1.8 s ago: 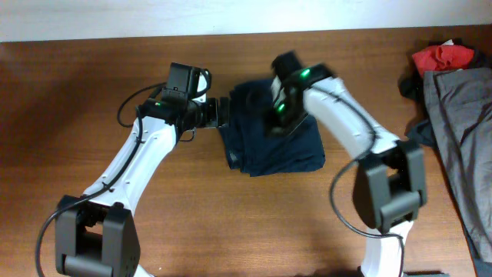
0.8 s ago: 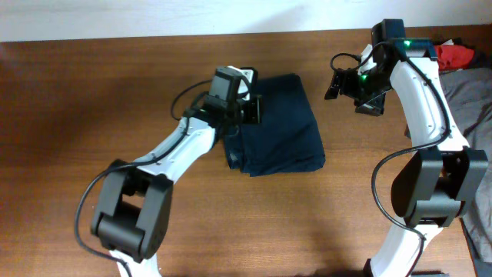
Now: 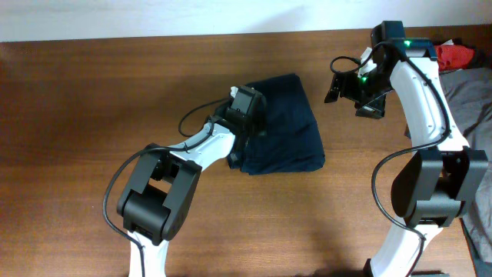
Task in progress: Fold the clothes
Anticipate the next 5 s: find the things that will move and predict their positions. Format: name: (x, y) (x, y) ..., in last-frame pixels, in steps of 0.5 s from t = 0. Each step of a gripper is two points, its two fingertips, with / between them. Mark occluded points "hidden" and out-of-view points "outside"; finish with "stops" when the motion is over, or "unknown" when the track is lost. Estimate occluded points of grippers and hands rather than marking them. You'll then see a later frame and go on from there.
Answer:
folded dark navy garment: (274, 127) (266, 123) (223, 106) (206, 104) (206, 104) (206, 104) (205, 97) (158, 93) (95, 103) (89, 111) (86, 105)
robot's left gripper: (257, 119)/(257, 119) (235, 106)/(235, 106) (181, 95)/(181, 95) (90, 113)/(90, 113) (113, 81)/(113, 81) (184, 101)/(184, 101) (184, 98)/(184, 98) (132, 97)/(132, 97) (71, 120)/(71, 120) (82, 128)/(82, 128) (94, 118)/(94, 118)

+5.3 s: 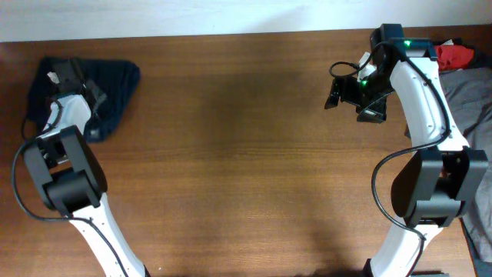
folded dark navy garment: (81, 96) (78, 73) (82, 74) (86, 76) (88, 77) (87, 75) stops
robot's left gripper: (90, 101)/(90, 101) (90, 78)/(90, 78) (94, 77)/(108, 66) (93, 74)/(118, 56) (79, 63)/(79, 63) (79, 75)/(79, 75) (77, 83)/(85, 75) (62, 63)/(90, 39) (89, 68)/(122, 50) (96, 33)/(141, 24) (117, 31)/(174, 35)
robot's right gripper: (326, 107)/(357, 119) (326, 107)/(357, 119) (325, 107)/(358, 119) (325, 104)/(357, 117) (325, 105)/(357, 118) (325, 105)/(357, 118) (325, 105)/(357, 118) (326, 104)/(360, 117) (317, 135)/(362, 137) (348, 139)/(399, 142) (381, 127)/(434, 138)

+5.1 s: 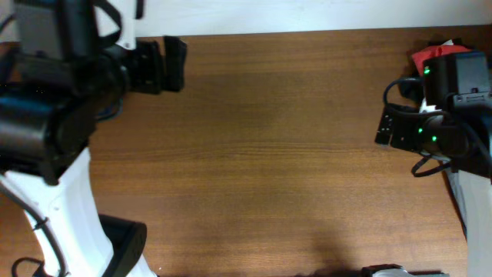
robot's left gripper: (128, 41)/(185, 47) (143, 102)/(190, 101) (115, 148)/(163, 140) (124, 154)/(169, 146) (133, 156)/(175, 151) stops
robot's right gripper: (386, 127)/(439, 139) (389, 126)/(440, 140) (387, 126)/(438, 140) (385, 128)/(437, 141) (385, 125)/(437, 138) (365, 127)/(412, 139) (370, 95)/(419, 100) (359, 136)/(403, 136) (339, 162)/(379, 155) (348, 164)/(388, 160) (346, 168)/(386, 165)

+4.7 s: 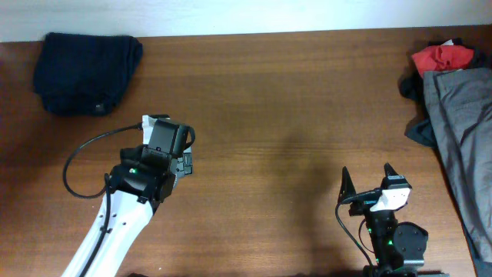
robot's left gripper: (134, 157)/(176, 152) (134, 157)/(176, 152) (134, 157)/(176, 152) (136, 151)/(177, 144) (120, 171)/(161, 165) (118, 184)/(159, 181) (111, 179)/(155, 175) stops

